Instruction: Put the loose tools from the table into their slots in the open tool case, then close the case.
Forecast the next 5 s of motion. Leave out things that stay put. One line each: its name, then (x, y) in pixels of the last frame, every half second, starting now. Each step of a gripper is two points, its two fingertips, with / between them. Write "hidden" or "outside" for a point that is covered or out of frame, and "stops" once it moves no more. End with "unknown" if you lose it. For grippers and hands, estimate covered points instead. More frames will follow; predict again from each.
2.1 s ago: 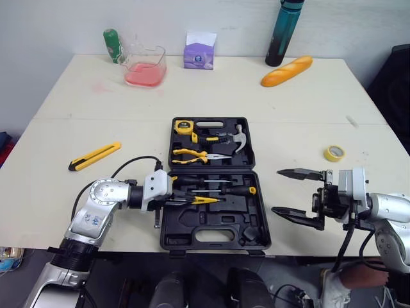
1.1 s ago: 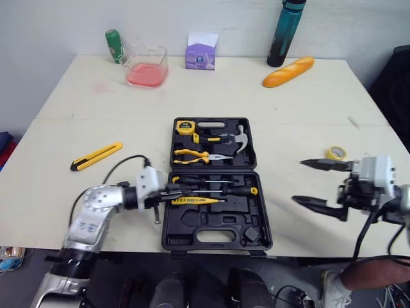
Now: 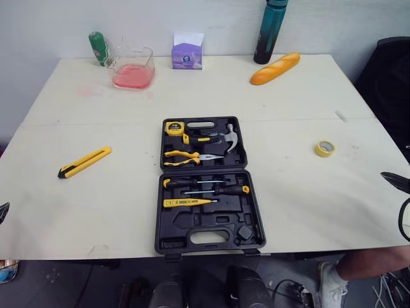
yellow utility knife: (85, 162) (84, 162) (83, 162) (86, 161) (91, 161) (102, 155) (135, 164) (183, 191) (206, 208) (212, 215) (216, 220)
yellow tape roll: (325, 149) (324, 149) (325, 149) (327, 149) (325, 148) (327, 150) (328, 150) (331, 152) (334, 153) (336, 154) (337, 155)
black plastic tool case: (207, 187) (207, 187) (207, 187) (208, 187) (207, 187) (209, 187) (209, 187) (212, 186) (214, 186) stops
left gripper: (0, 191)/(10, 203) (26, 182)/(49, 195) (50, 163)/(75, 174) (71, 155)/(94, 166) (85, 161)/(96, 167) (97, 156)/(105, 166) (130, 161)/(135, 176) (178, 184)/(179, 203) (199, 201)/(199, 219) (202, 211)/(204, 224) (206, 216)/(207, 228)
right gripper: (406, 147)/(381, 173) (325, 143)/(310, 174) (284, 146)/(273, 181) (276, 150)/(266, 185) (275, 150)/(264, 186) (274, 155)/(265, 191) (277, 162)/(270, 199) (281, 170)/(276, 208) (285, 177)/(281, 215) (288, 182)/(285, 222) (292, 186)/(288, 226)

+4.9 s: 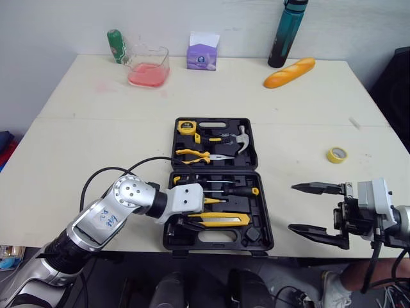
yellow utility knife: (217, 220) (216, 220) (216, 219) (216, 219) (215, 219) (215, 219) (215, 220) (214, 220) (211, 221) (208, 221) (206, 222)
yellow tape roll: (337, 155) (337, 155) (338, 155) (338, 155) (337, 155) (337, 155) (337, 157) (336, 156) (332, 152) (327, 148) (324, 146)
black plastic tool case: (216, 187) (216, 187) (216, 187) (216, 187) (216, 187) (216, 187) (217, 188) (216, 187) (212, 187) (208, 187) (206, 188)
left gripper: (205, 219)/(208, 228) (208, 206)/(207, 225) (210, 194)/(207, 222) (213, 191)/(209, 219) (215, 204)/(213, 219) (216, 215)/(215, 219) (215, 218)/(214, 222) (203, 200)/(200, 212) (140, 189)/(148, 204) (66, 181)/(89, 198) (64, 166)/(88, 189)
right gripper: (291, 187)/(288, 227) (295, 185)/(291, 224) (299, 184)/(294, 222) (302, 185)/(296, 222) (303, 189)/(297, 226) (303, 193)/(298, 230) (302, 189)/(295, 225) (309, 180)/(300, 215) outside outside outside

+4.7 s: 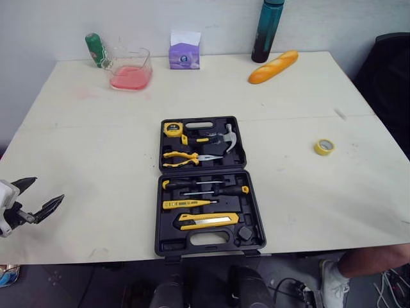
yellow tape roll: (325, 147) (324, 146) (326, 145) (326, 145) (325, 145) (324, 145) (320, 147) (313, 168) (296, 203) stops
left gripper: (37, 178)/(65, 195) (82, 159)/(103, 185) (142, 149)/(155, 182) (184, 150)/(194, 188) (191, 157)/(199, 195) (193, 159)/(200, 199) (195, 161)/(201, 203) (200, 169)/(203, 213) (203, 172)/(204, 216) stops
right gripper: outside (367, 142)/(348, 165) (350, 142)/(336, 164) (329, 141)/(319, 161) (322, 141)/(312, 159) (318, 144)/(311, 155) (317, 147)/(312, 154) (313, 167)/(310, 176) (297, 202)/(297, 215) (302, 196)/(308, 220) (302, 196)/(310, 223)

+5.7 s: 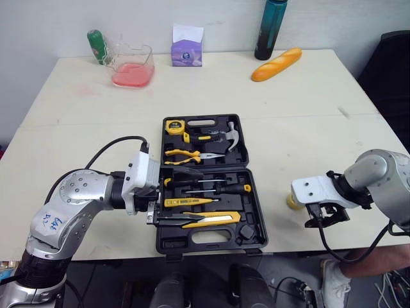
yellow tape roll: (297, 201) (297, 201) (273, 206) (251, 220) (247, 227) (247, 224) (247, 226) (249, 232) stops
left gripper: (204, 175)/(205, 217) (205, 177)/(205, 219) (202, 186)/(199, 230) (197, 192)/(196, 236) (196, 194)/(195, 237) (195, 196)/(194, 238) (194, 197)/(193, 238) (193, 198)/(192, 239) (191, 197)/(189, 239) stops
right gripper: (297, 200)/(305, 225) (297, 200)/(300, 214) (274, 205)/(277, 216) (252, 218)/(256, 231) (248, 224)/(252, 238) (246, 222)/(256, 244) (247, 227)/(264, 252) (250, 236)/(273, 259) (249, 222)/(269, 250) (247, 220)/(259, 241) (242, 230)/(243, 234)

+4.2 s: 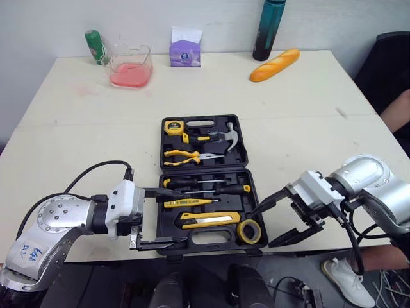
left gripper: (190, 197)/(188, 239) (189, 197)/(188, 240) (189, 197)/(188, 241) (188, 197)/(187, 239) (163, 180)/(170, 213) (143, 173)/(147, 181) (154, 174)/(156, 177) (164, 171)/(166, 174) (150, 165)/(158, 172) (130, 158)/(147, 170) (149, 148)/(155, 153)
right gripper: (250, 215)/(268, 246) (245, 224)/(252, 239) (240, 230)/(241, 235) (240, 231)/(241, 235) (250, 208)/(250, 212) (259, 175)/(260, 179) (246, 167)/(247, 170) (247, 168)/(248, 172) (259, 165)/(256, 174) (272, 161)/(265, 175) (269, 152)/(266, 157)

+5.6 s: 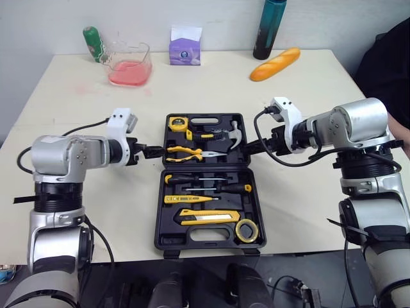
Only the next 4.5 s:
yellow utility knife: (207, 217) (205, 216) (204, 216) (205, 215) (205, 206) (204, 192) (203, 186) hidden hidden hidden
yellow tape roll: (247, 231) (244, 230) (243, 230) (244, 229) (244, 220) (241, 204) (239, 197) hidden hidden hidden
black plastic tool case: (208, 184) (206, 183) (206, 183) (206, 182) (207, 170) (207, 155) (207, 157) (211, 172) (213, 176) (220, 176)
left gripper: (165, 148)/(166, 152) (172, 149)/(173, 154) (174, 150)/(174, 154) (174, 149)/(175, 154) (175, 141)/(176, 146) (171, 131)/(172, 136) (162, 134)/(164, 138) (119, 152)/(137, 166) (103, 157)/(125, 174) (136, 150)/(138, 153)
right gripper: (240, 148)/(241, 151) (236, 147)/(238, 151) (236, 149)/(237, 153) (238, 149)/(239, 153) (239, 138)/(240, 143) (243, 131)/(243, 136) (249, 134)/(247, 138) (278, 149)/(266, 167) (293, 171)/(281, 193) (275, 210)/(274, 214)

